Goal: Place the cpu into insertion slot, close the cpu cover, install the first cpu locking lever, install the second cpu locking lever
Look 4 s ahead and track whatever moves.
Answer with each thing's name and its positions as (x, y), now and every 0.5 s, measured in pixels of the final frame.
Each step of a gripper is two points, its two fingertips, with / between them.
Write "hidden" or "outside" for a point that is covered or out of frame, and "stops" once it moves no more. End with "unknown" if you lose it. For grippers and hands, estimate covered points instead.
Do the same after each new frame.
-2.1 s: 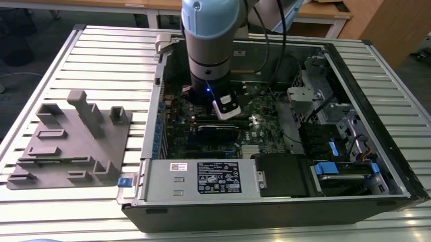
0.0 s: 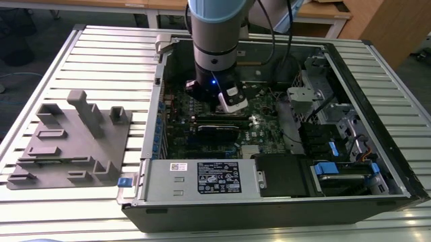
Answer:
gripper: (214, 111)/(214, 111) (220, 111)/(220, 111) (224, 110)/(223, 110) (225, 107)/(225, 107) (226, 104)/(225, 104) stops

